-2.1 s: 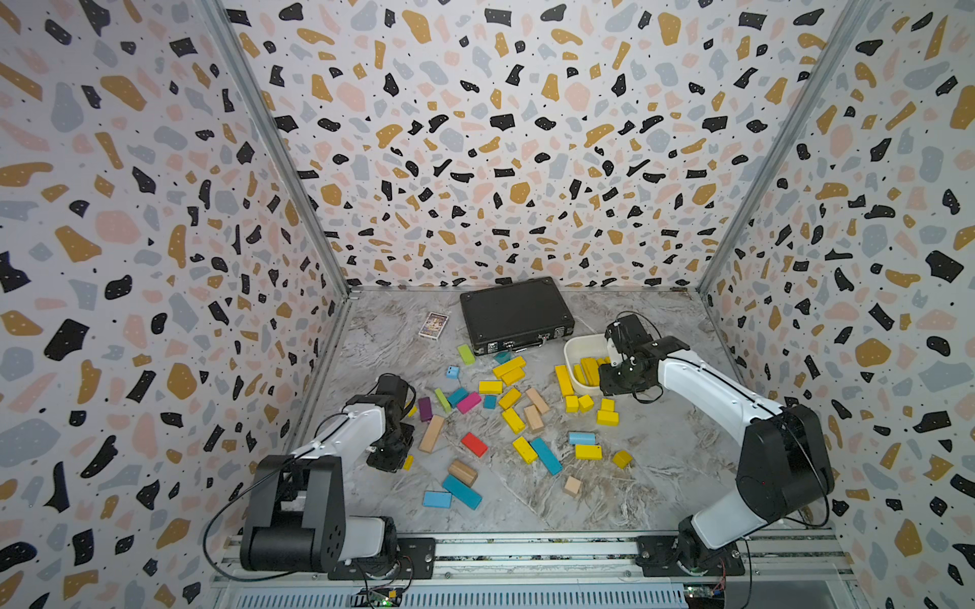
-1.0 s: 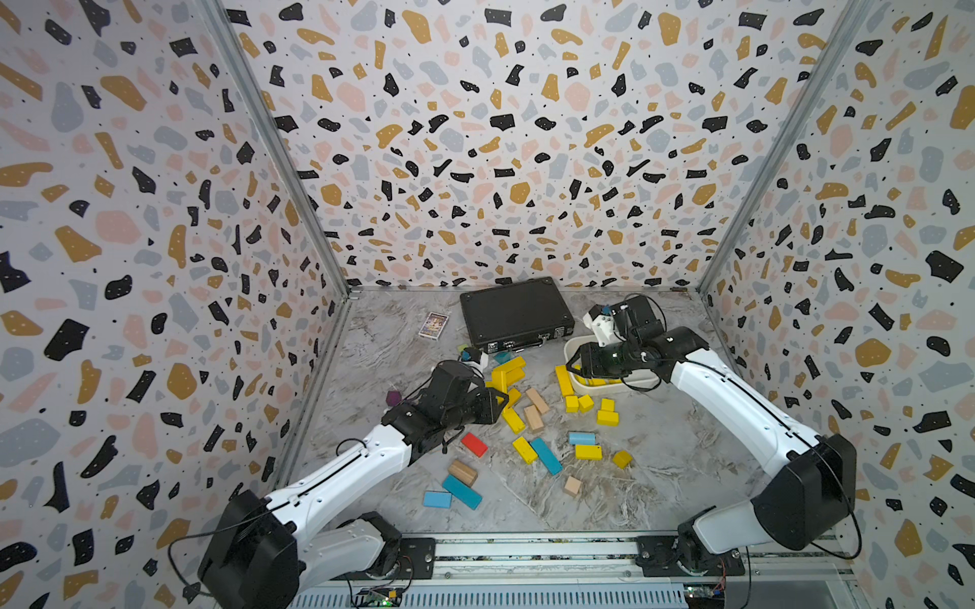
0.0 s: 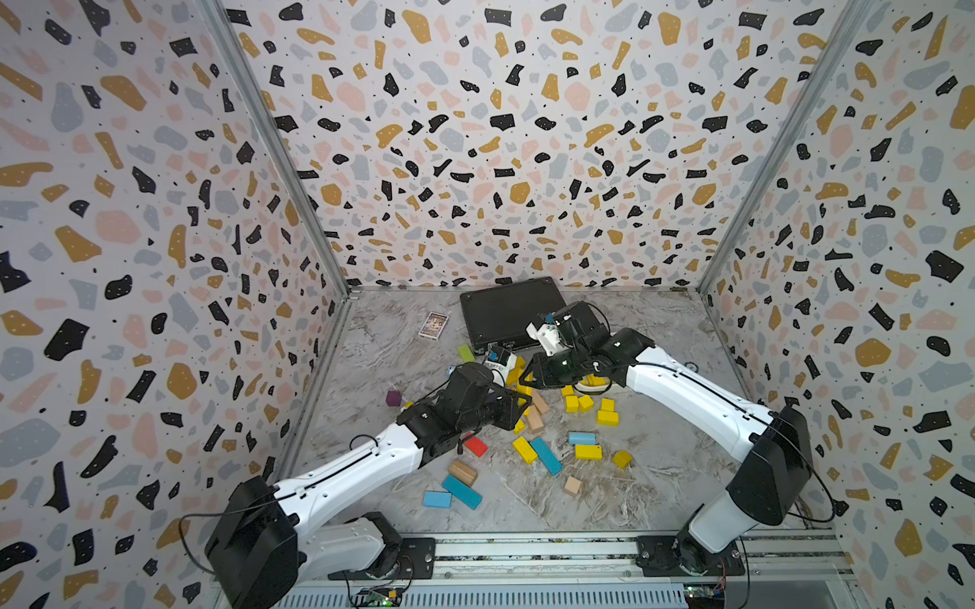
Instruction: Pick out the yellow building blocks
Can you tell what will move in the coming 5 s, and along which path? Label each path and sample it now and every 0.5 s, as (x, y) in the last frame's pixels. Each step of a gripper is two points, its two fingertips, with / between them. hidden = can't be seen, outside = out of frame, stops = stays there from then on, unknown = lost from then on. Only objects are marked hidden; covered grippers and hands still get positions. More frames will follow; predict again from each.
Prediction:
slim yellow block: (524, 396) (532, 390) hidden (643, 368) stops
left gripper: (518, 414)/(530, 399) (517, 409)/(528, 386) (505, 407)/(513, 381) (486, 408)/(491, 384) (469, 411)/(474, 392) (459, 417)/(466, 400) (451, 423)/(459, 406) (448, 425)/(457, 408) stops
right gripper: (530, 388)/(521, 379) (545, 380)/(536, 369) (617, 360)/(621, 352) (629, 360)/(651, 357) (626, 363)/(638, 354) (595, 391)/(588, 374) (536, 440)/(523, 422) (522, 444)/(511, 427) (520, 446)/(521, 431) (518, 448)/(530, 435) (591, 376)/(587, 361)

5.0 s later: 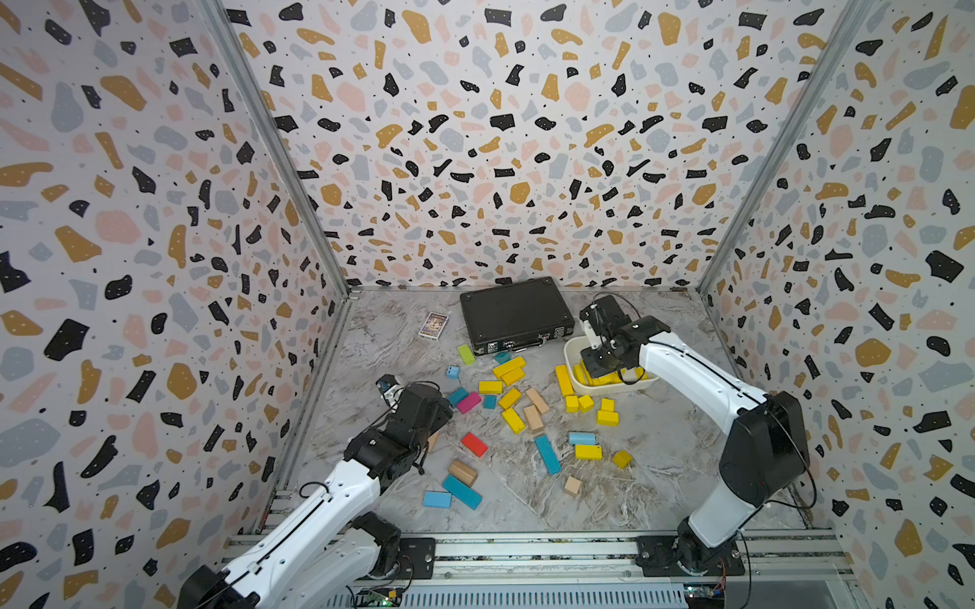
yellow rectangular block: (513, 420) (513, 420) (513, 420) (513, 420) (513, 420) (513, 420) (513, 420) (513, 405) stops
left gripper: (443, 425)/(452, 408) (448, 422)/(457, 405) (467, 420)/(480, 402) (484, 424)/(508, 403) (502, 423)/(528, 407) (506, 422)/(526, 411) (506, 422)/(521, 413) (504, 410)/(519, 399) stops
right gripper: (591, 376)/(587, 361) (620, 364)/(637, 361) (620, 364)/(642, 361) (625, 378)/(627, 362) (636, 391)/(633, 371) (638, 397)/(637, 376) (637, 399)/(635, 378) (622, 393)/(617, 378) (544, 402)/(539, 391) (532, 403)/(526, 393) (528, 405)/(521, 395)

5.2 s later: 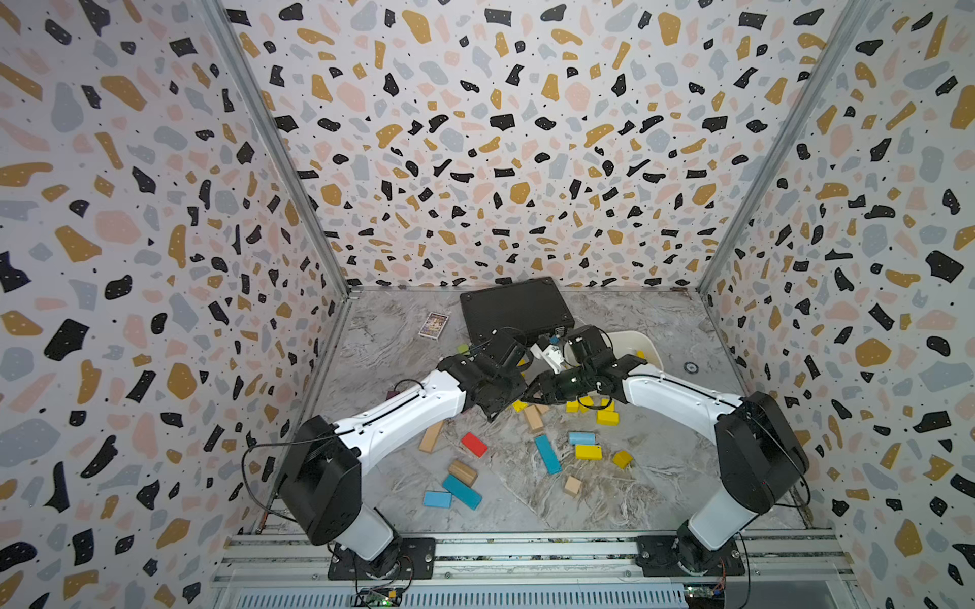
yellow rectangular block: (519, 405) (524, 404) (543, 394) (588, 371) (602, 371) stops
left gripper: (506, 411)/(521, 397) (503, 413)/(522, 394) (498, 409)/(520, 387) (480, 394)/(500, 375) (474, 394)/(492, 380) (468, 388)/(487, 382) (431, 399)/(453, 390) (401, 417)/(422, 403) (401, 416)/(417, 403) stops
right gripper: (527, 405)/(519, 396) (529, 405)/(522, 397) (548, 399)/(542, 390) (590, 379)/(585, 369) (597, 376)/(594, 362) (603, 376)/(600, 361) (614, 380)/(610, 366) (615, 388)/(612, 374) stops

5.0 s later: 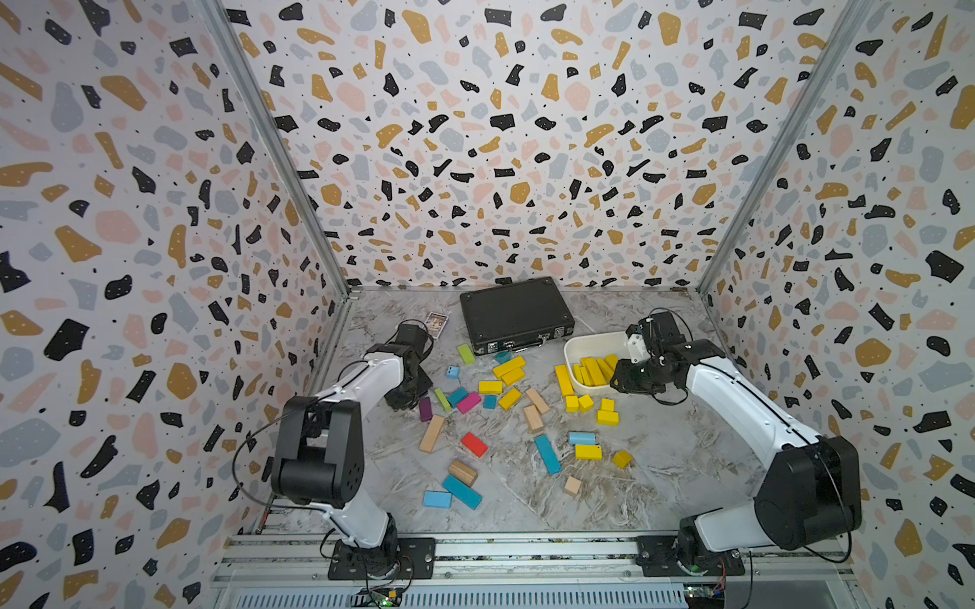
small yellow cube: (608, 405) (608, 405) (608, 405) (608, 405) (608, 405) (608, 405) hidden hidden hidden (606, 378) hidden
left gripper: (401, 408)/(416, 399) (497, 374)/(511, 368) (564, 365)/(578, 362) (569, 365)/(586, 361) (550, 364)/(572, 358) (507, 368)/(527, 360) (481, 378)/(501, 367) (472, 379)/(491, 368) (448, 382)/(466, 370) (428, 394)/(444, 380) (422, 400)/(438, 385)
right gripper: (615, 390)/(612, 376) (632, 394)/(629, 377) (646, 399)/(641, 381) (643, 404)/(638, 386) (630, 408)/(626, 392) (610, 410)/(609, 395) (602, 411)/(602, 397) (606, 404)/(605, 392) (615, 385)/(614, 373) (606, 379)/(604, 365) (601, 387)/(604, 377)

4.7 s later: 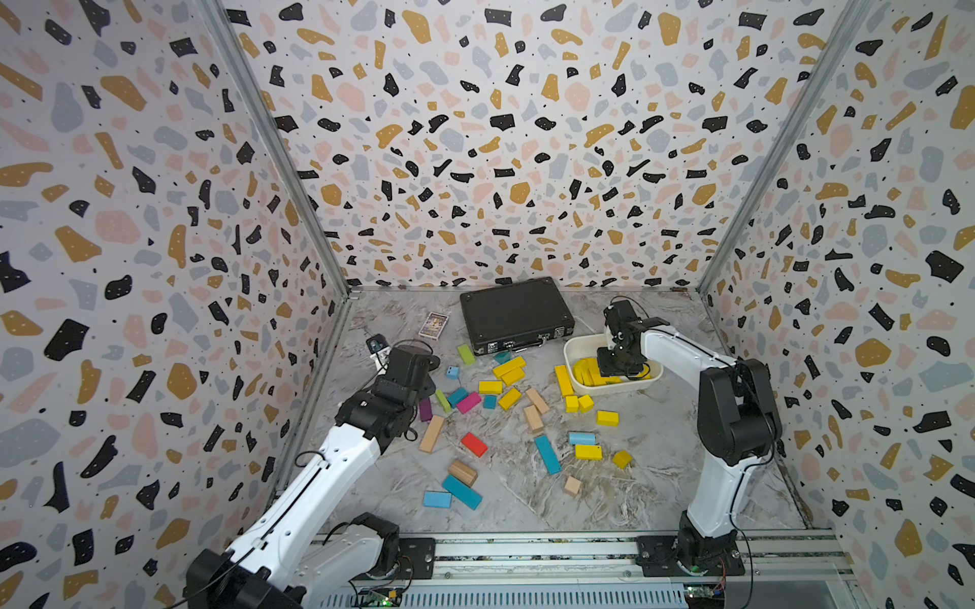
short yellow brick: (608, 417) (608, 417) (608, 417) (608, 417) hidden hidden hidden (597, 364) stops
right gripper: (602, 376)/(600, 362) (600, 394)/(606, 386) (598, 413)/(612, 411) (597, 420)/(614, 420) (600, 391)/(615, 391) (593, 366)/(609, 366) (599, 367)/(616, 368) (617, 399)/(634, 405) (619, 434)/(641, 450) (612, 446)/(636, 464) (613, 451)/(633, 465)

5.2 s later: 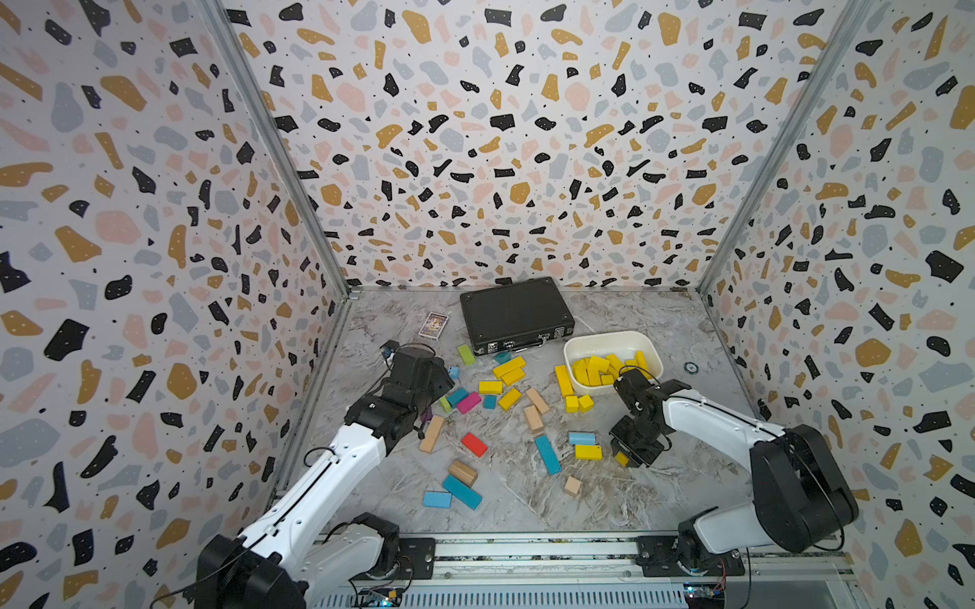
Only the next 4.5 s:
dark yellow rounded block: (622, 458) hidden hidden (594, 371) stops
left gripper: (436, 400)/(452, 385) (434, 400)/(451, 387) (433, 402)/(449, 387) (440, 399)/(456, 384) (499, 405)/(512, 386) (546, 431)/(560, 411) (566, 466)/(582, 449) (574, 470)/(588, 452) (579, 467)/(589, 446) (582, 464)/(590, 443)
right gripper: (614, 452)/(632, 464) (614, 388)/(629, 396) (596, 361)/(611, 364) (587, 367)/(606, 370) (606, 371)/(623, 375) (624, 380)/(638, 384) (633, 391)/(646, 395) (638, 395)/(650, 399) stops

